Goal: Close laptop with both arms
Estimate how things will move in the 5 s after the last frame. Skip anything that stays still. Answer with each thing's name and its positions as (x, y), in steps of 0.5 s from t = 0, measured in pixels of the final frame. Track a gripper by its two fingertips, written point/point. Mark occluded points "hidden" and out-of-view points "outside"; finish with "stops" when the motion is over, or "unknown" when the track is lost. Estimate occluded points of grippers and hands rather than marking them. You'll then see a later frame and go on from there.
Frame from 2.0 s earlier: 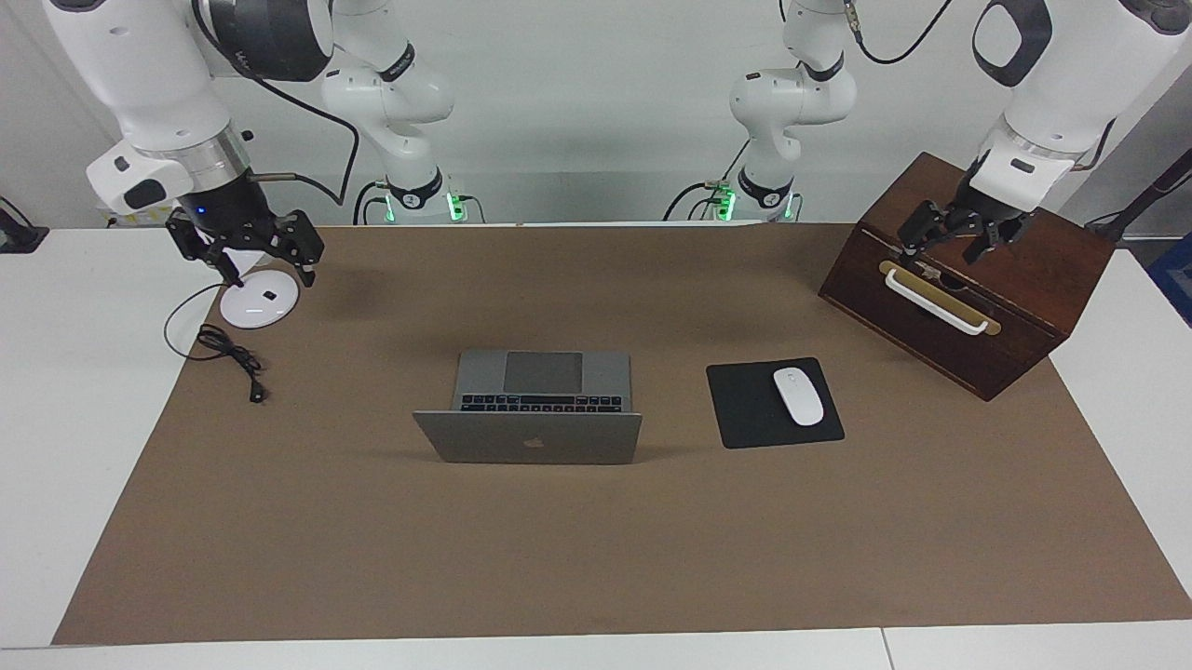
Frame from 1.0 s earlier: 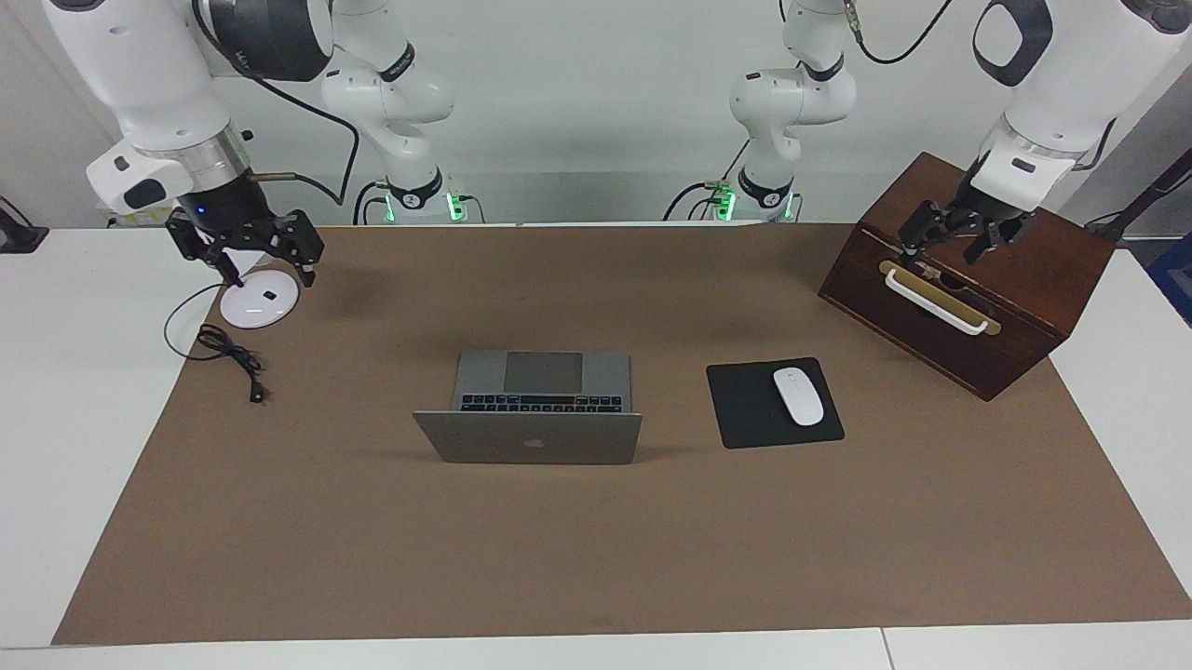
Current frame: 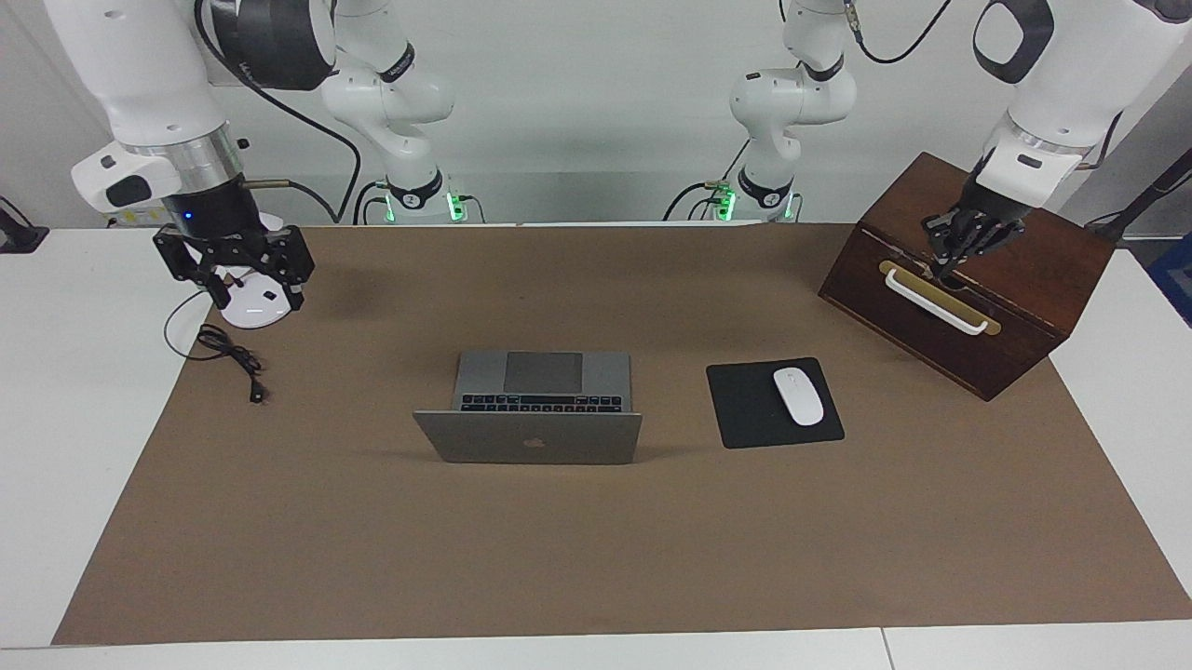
robot's left gripper: (939, 271)/(942, 271) (947, 282)/(948, 282) (933, 291)/(934, 291) (855, 315)/(856, 315) (762, 321)/(763, 321) (688, 300)/(689, 300) (647, 315)/(648, 316) (637, 336)/(637, 336) (631, 359)/(631, 359) (617, 373)/(618, 373) (613, 373)/(614, 373)
robot's right gripper: (227, 304)/(296, 305) (240, 354)/(288, 355) (289, 408)/(290, 408) (346, 466)/(346, 466) (434, 497)/(435, 497) (490, 503)/(491, 503) (509, 501)/(509, 501) (528, 476)/(529, 476) (529, 453)/(530, 453) (528, 433)/(529, 433) (533, 405)/(533, 405)

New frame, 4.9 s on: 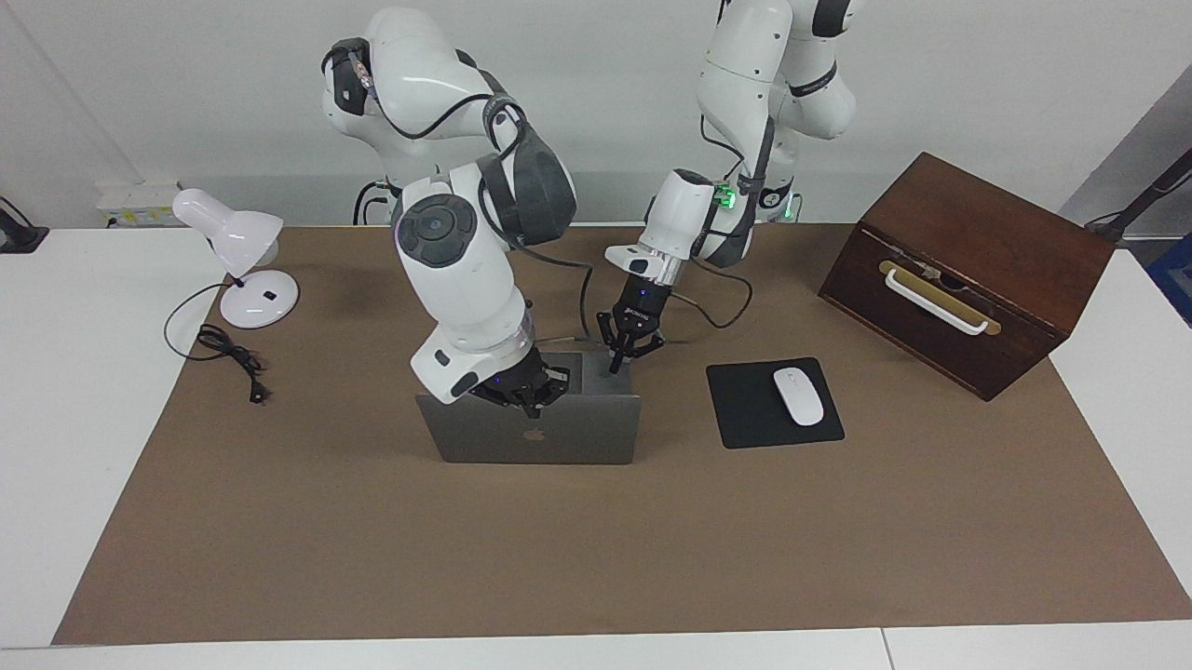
robot's right gripper: (534, 413)/(534, 413) (530, 397)/(531, 397) (522, 391)/(522, 391) (510, 383)/(511, 383) (507, 375)/(507, 375) (503, 369)/(504, 369) (507, 365)/(508, 365) (513, 360)/(514, 360) stops

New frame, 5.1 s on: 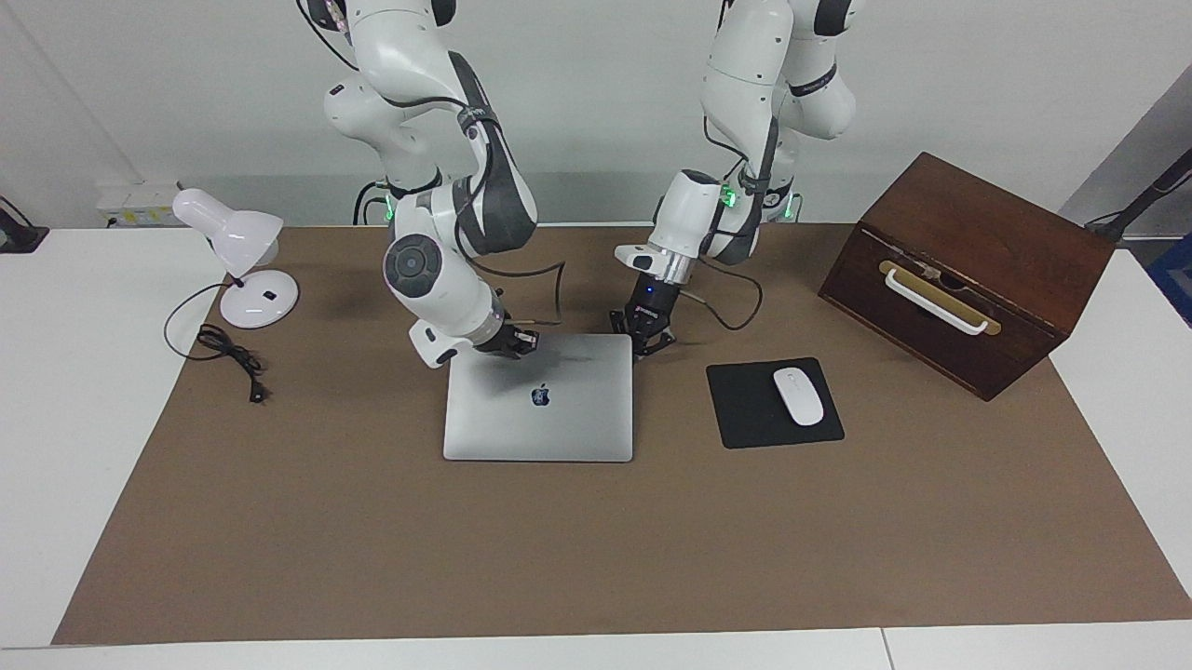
robot's left gripper: (626, 371)/(626, 371) (626, 371)/(626, 371) (626, 371)/(626, 371) (626, 371)/(626, 371) (626, 371)/(626, 371) (626, 371)/(626, 371) (626, 371)/(626, 371) (626, 371)/(626, 371) (626, 371)/(626, 371) (636, 368)/(636, 368) (680, 313)/(680, 313)
robot's right gripper: (517, 355)/(517, 355) (515, 353)/(515, 353) (513, 353)/(513, 353) (513, 352)/(513, 352) (513, 352)/(513, 352) (514, 353)/(515, 353) (517, 352)/(518, 352) (517, 351)/(518, 351) (512, 346)/(513, 346) (508, 344)/(508, 344) (484, 347)/(484, 347)

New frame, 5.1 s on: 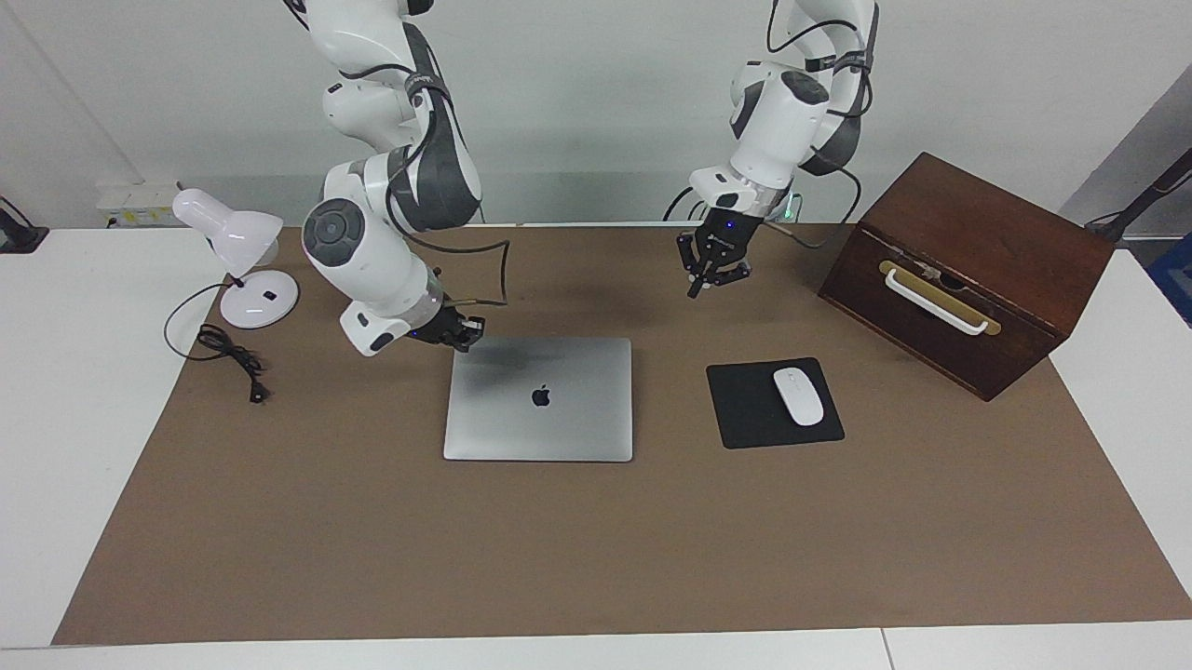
robot's left gripper: (692, 296)/(693, 296) (774, 253)/(775, 253) (851, 220)/(877, 225) (881, 201)/(942, 200) (906, 195)/(969, 193) (922, 241)/(982, 236) (920, 243)/(981, 237) (920, 243)/(980, 238) (918, 247)/(979, 241) (914, 252)/(974, 246) (911, 254)/(972, 248)
robot's right gripper: (467, 348)/(467, 348) (392, 332)/(392, 332) (316, 326)/(317, 326) (274, 305)/(305, 302) (243, 276)/(318, 273) (232, 273)/(308, 271) (228, 265)/(304, 263) (234, 261)/(308, 260) (248, 241)/(319, 240) stops

